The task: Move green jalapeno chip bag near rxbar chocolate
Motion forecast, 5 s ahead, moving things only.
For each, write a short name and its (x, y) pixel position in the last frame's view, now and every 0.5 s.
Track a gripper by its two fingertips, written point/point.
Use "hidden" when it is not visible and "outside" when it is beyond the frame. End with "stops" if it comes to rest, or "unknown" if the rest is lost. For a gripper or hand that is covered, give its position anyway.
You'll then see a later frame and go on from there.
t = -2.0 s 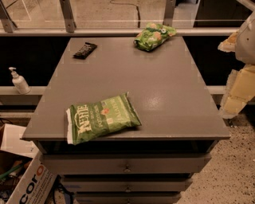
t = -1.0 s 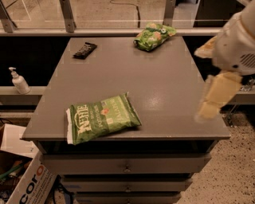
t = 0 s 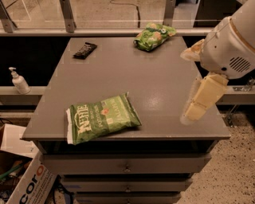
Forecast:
green Kettle jalapeno chip bag: (102, 119) (102, 119) (102, 119) (102, 119) (102, 119) (102, 119) (102, 119) (101, 118) (101, 110) (97, 85) (94, 74)
robot gripper with tan fingers: (181, 56)/(184, 121) (161, 63)/(164, 124) (144, 72)/(145, 128) (142, 73)/(143, 129) (135, 77)/(135, 131) (127, 83)/(126, 133) (118, 90)/(118, 135) (115, 96)/(114, 122) (112, 96)/(113, 104) (110, 73)/(109, 80) (108, 61)/(106, 69)

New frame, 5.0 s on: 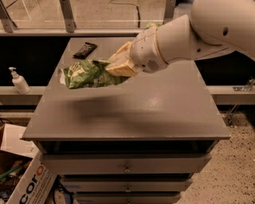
green Kettle jalapeno chip bag: (94, 74) (101, 69) (110, 56) (116, 50) (117, 47) (115, 46) (113, 41) (109, 43) (104, 47) (101, 51) (103, 51)
black rxbar chocolate bar: (85, 51) (85, 51) (85, 51) (85, 51) (85, 51) (85, 51) (85, 51) (85, 51) (81, 50) (77, 49) (76, 49)
robot gripper with tan fingers: (108, 61)/(106, 69) (114, 56)/(113, 64) (122, 41)/(121, 50) (126, 34)/(125, 42) (127, 31)/(126, 39) (125, 30)/(124, 38) (120, 26)/(120, 34) (114, 28)/(115, 36) (109, 34)/(110, 42) (106, 39)/(108, 47) (109, 41)/(111, 49)

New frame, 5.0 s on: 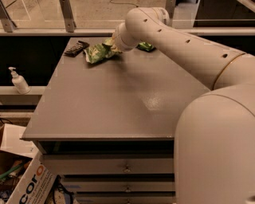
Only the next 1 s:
robot gripper with tan fingers: (109, 41)/(111, 49) (114, 30)/(117, 60) (116, 17)/(121, 67)

